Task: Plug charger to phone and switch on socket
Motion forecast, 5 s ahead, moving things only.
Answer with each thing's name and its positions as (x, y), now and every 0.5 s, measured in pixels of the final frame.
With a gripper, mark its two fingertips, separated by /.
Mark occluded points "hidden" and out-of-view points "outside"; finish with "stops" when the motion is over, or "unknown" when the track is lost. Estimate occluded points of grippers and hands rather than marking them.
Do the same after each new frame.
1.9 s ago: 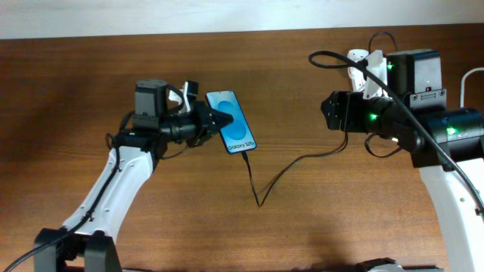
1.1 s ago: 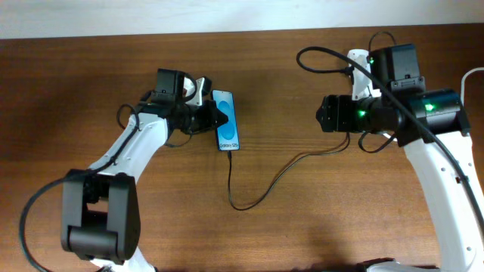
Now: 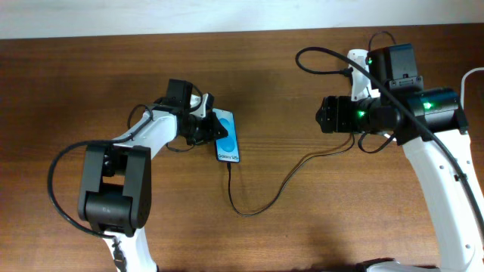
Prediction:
robot's left gripper: (223, 135)/(227, 134) (219, 136)/(225, 134) (216, 136)/(225, 133) (212, 137)/(229, 132) (208, 139)/(226, 134) (194, 150)/(223, 141) (123, 187)/(168, 180) (109, 225)/(156, 218) stops
robot's right gripper: (318, 116)/(350, 118) (318, 116)/(350, 118) (318, 116)/(350, 118) (318, 116)/(350, 118) (318, 116)/(350, 118) (327, 115)/(360, 116) (335, 134)/(357, 134) (429, 136)/(429, 136) (415, 99)/(415, 99) (401, 77)/(401, 77) (379, 73)/(379, 73)

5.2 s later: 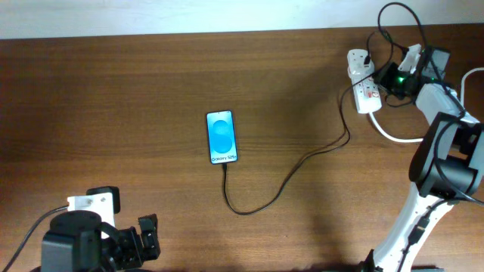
robot's right gripper: (374, 73)/(375, 73) (375, 72)/(375, 72) (373, 74)/(373, 74) (372, 76)/(372, 76) (370, 76)/(370, 76) (340, 86)/(340, 86) (399, 66)/(399, 66) (432, 122)/(435, 123) (368, 227)/(419, 218) outside outside

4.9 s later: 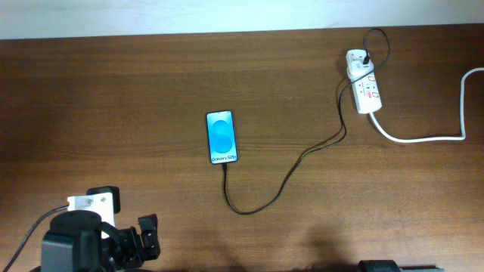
robot's left gripper: (109, 225)/(156, 218) (109, 225)/(156, 218) (109, 225)/(156, 218) (109, 225)/(156, 218) (109, 225)/(156, 218) (109, 225)/(156, 218) (99, 214)/(146, 204) (116, 171)/(162, 173) (130, 165)/(172, 168) (132, 169)/(173, 173) (132, 169)/(173, 173)
robot's right gripper: outside (357, 240)/(410, 219) (327, 173)/(365, 158) (333, 166)/(372, 157) stops

